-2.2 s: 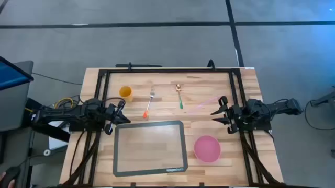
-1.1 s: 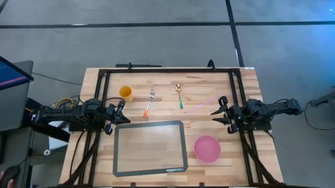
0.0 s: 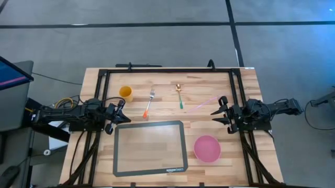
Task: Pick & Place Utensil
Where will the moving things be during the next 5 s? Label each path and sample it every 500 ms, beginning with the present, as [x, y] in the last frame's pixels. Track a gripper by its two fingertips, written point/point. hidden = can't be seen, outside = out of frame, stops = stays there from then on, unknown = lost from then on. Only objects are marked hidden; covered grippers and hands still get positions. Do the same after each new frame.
robot's left gripper: [131, 121]/[131, 121] [131, 121]/[131, 121] [131, 121]/[131, 121] [131, 121]/[131, 121] [130, 117]/[130, 118] [134, 112]/[133, 116] [146, 110]/[146, 114] [150, 115]/[149, 119] stops
robot's right gripper: [212, 119]/[211, 115] [212, 119]/[211, 115] [212, 119]/[211, 115] [212, 119]/[211, 115] [212, 119]/[211, 115] [216, 114]/[215, 110] [211, 117]/[210, 113] [205, 132]/[203, 128] [203, 138]/[201, 130] [203, 139]/[202, 133] [204, 138]/[203, 137]

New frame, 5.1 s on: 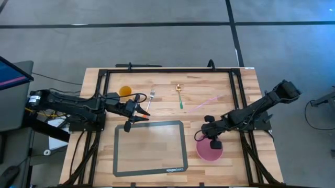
pink bowl: [209, 148] [203, 147] [190, 143] [171, 142] [162, 145] [156, 148] [150, 151] [147, 151] stops
robot's right gripper: [203, 138]/[203, 137] [198, 138]/[198, 138] [185, 129]/[185, 129] [166, 134]/[165, 134] [150, 138]/[150, 137] [146, 142]/[146, 142] [147, 142]/[147, 141] [146, 144]/[146, 139] [146, 141]/[145, 136] [150, 136]/[150, 132] [159, 130]/[158, 126]

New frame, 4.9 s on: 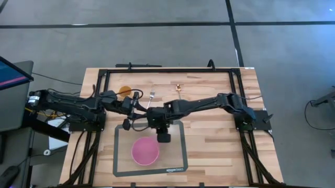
robot's left gripper: [150, 114]/[149, 118] [150, 114]/[149, 118] [151, 109]/[150, 113] [157, 104]/[158, 107] [156, 98]/[158, 101] [151, 98]/[154, 101] [150, 101]/[152, 103] [149, 103]/[152, 105] [150, 104]/[150, 104] [152, 105]/[152, 105] [152, 105]/[153, 105]
robot's right gripper: [157, 133]/[156, 128] [169, 119]/[169, 115] [186, 110]/[187, 106] [191, 102]/[193, 98] [192, 99]/[193, 96] stops

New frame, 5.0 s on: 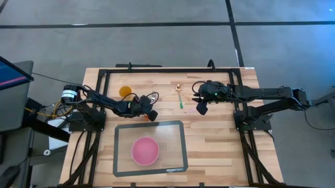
fork with orange handle: [150, 107] [150, 107] [151, 107] [152, 106] [150, 112] [146, 126] [143, 135] [139, 143] [136, 152] [136, 149] [137, 149]
robot's left gripper: [152, 105]/[153, 105] [150, 104]/[152, 106] [151, 106]/[152, 106] [154, 106]/[154, 106] [156, 113]/[156, 113] [153, 130]/[153, 130] [146, 144]/[146, 144] [137, 151]/[137, 152] [140, 150]/[140, 151] [141, 148]/[141, 149] [145, 143]/[145, 145]

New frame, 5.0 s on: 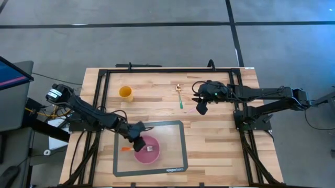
gold spoon with green handle: [180, 96] [180, 96] [180, 96] [180, 96] [178, 97] [177, 98] [176, 100] [180, 105] [183, 110] [186, 114] [179, 125]
robot's left gripper: [145, 143]/[145, 145] [153, 140]/[153, 142] [158, 132]/[158, 134] [158, 130]/[158, 131] [158, 130]/[158, 131] [158, 130]/[158, 131] [158, 130]/[158, 131] [158, 130]/[158, 131] [158, 130]/[158, 131] [158, 129]/[158, 131] [159, 124]/[159, 126]
robot's right gripper: [192, 99]/[193, 96] [188, 100]/[189, 97] [181, 95]/[183, 92] [178, 97]/[180, 95] [175, 98]/[177, 96] [177, 98]/[177, 97] [173, 102]/[173, 102] [171, 109]/[171, 109] [182, 112]/[182, 112] [182, 111]/[182, 111] [180, 127]/[180, 127]

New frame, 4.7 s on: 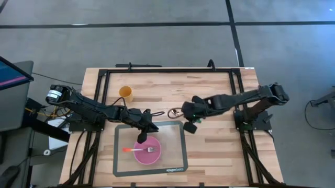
gold spoon with green handle: [186, 116] [175, 131] [165, 146] [158, 147] stops
robot's left gripper: [158, 129]/[158, 131] [159, 121]/[160, 123] [159, 114]/[159, 116] [158, 111]/[159, 112] [158, 110]/[159, 112] [158, 116]/[159, 118] [153, 134]/[152, 135] [149, 145]/[149, 145] stops
robot's right gripper: [184, 116]/[184, 116] [173, 134]/[173, 134] [164, 147]/[164, 147] [154, 152]/[154, 152] [152, 148]/[152, 148] [155, 148]/[155, 148] [155, 147]/[155, 147] [154, 145]/[154, 145] stops

